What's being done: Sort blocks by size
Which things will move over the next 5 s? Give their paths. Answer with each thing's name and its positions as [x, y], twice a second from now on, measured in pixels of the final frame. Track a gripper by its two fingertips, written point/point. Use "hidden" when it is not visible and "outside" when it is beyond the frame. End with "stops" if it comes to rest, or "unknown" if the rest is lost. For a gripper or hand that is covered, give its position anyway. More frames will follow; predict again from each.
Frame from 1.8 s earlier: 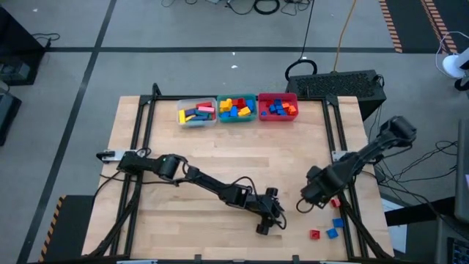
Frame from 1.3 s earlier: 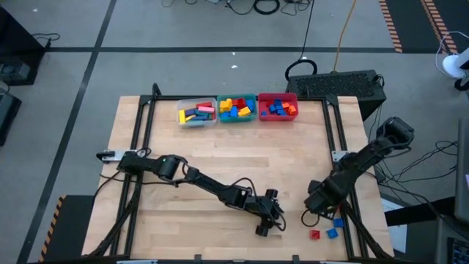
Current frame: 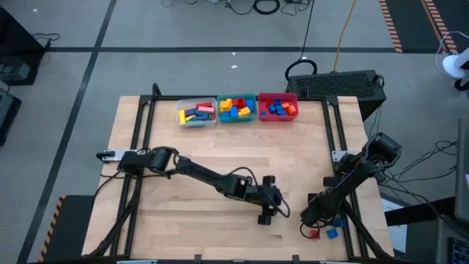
robot's left gripper: [283, 201]/[282, 213] [274, 199]/[273, 210] [269, 198]/[268, 210] [265, 197]/[264, 208] [263, 194]/[262, 205] [263, 194]/[262, 205] [262, 196]/[261, 207] [259, 194]/[259, 205] stops
robot's right gripper: [336, 205]/[336, 199] [310, 192]/[311, 186] [285, 156]/[288, 151] [279, 118]/[282, 114] [282, 111]/[288, 107] [284, 123]/[293, 115] [299, 158]/[305, 149] [306, 185]/[310, 173] [327, 218]/[329, 205] [340, 229]/[340, 216] [340, 225]/[338, 213]

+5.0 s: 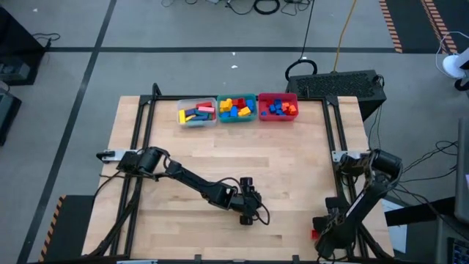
robot's left gripper: [259, 193]/[259, 204] [257, 192]/[258, 203] [252, 187]/[254, 198] [251, 182]/[252, 193] [251, 181]/[252, 192] [250, 182]/[252, 192] [250, 182]/[251, 192] [250, 182]/[252, 192] stops
robot's right gripper: [340, 225]/[338, 213] [333, 217]/[333, 212] [305, 195]/[307, 190] [287, 152]/[290, 147] [277, 117]/[281, 113] [277, 107]/[282, 104] [277, 109]/[284, 103] [285, 130]/[291, 124] [288, 164]/[294, 156] [291, 189]/[296, 181] [310, 219]/[312, 209]

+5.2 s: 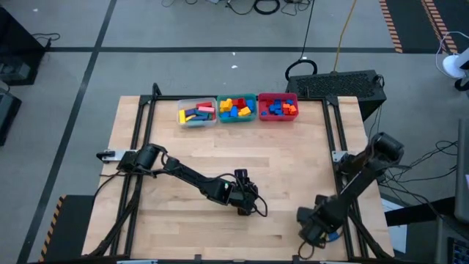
robot's right gripper: [317, 230]/[319, 219] [332, 238]/[332, 226] [333, 238]/[332, 226] [334, 238]/[333, 228] [334, 237]/[334, 230] [339, 243]/[341, 228] [342, 241]/[342, 232] [341, 240]/[342, 234] [326, 225]/[326, 219] [294, 177]/[296, 171] [276, 126]/[280, 121]

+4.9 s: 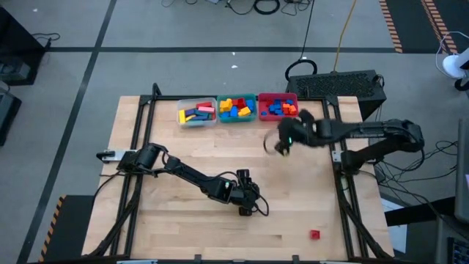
robot's left gripper: [256, 184]/[257, 195] [255, 186]/[255, 196] [253, 185]/[253, 196] [252, 185]/[253, 196] [252, 185]/[253, 196] [252, 186]/[253, 196] [253, 185]/[254, 195] [255, 182]/[255, 193] [257, 185]/[257, 196] [249, 176]/[250, 187] [240, 151]/[242, 162]
robot's right gripper: [281, 134]/[285, 129] [272, 109]/[276, 106] [272, 108]/[279, 103] [284, 127]/[290, 120] [295, 164]/[300, 156] [301, 196]/[305, 186] [309, 238]/[311, 226] [314, 240]/[315, 229] [311, 233]/[311, 227] [285, 195]/[285, 189] [274, 144]/[275, 139]

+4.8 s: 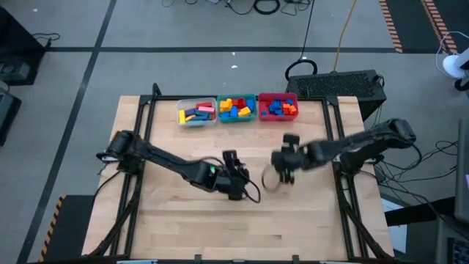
robot's left gripper: [246, 164]/[248, 176] [230, 132]/[233, 143] [215, 129]/[219, 139] [210, 132]/[214, 142] [209, 135]/[213, 144] [198, 145]/[199, 149] [193, 152]/[193, 152] [189, 152]/[189, 152] [185, 154]/[185, 154] stops
robot's right gripper: [278, 164]/[279, 158] [268, 119]/[270, 114] [265, 108]/[267, 104] [262, 105]/[267, 97] [260, 122]/[262, 115] [272, 141]/[272, 141] [284, 143]/[284, 143] [292, 146]/[292, 146] [293, 146]/[293, 146] [294, 147]/[294, 147] [293, 150]/[293, 150]

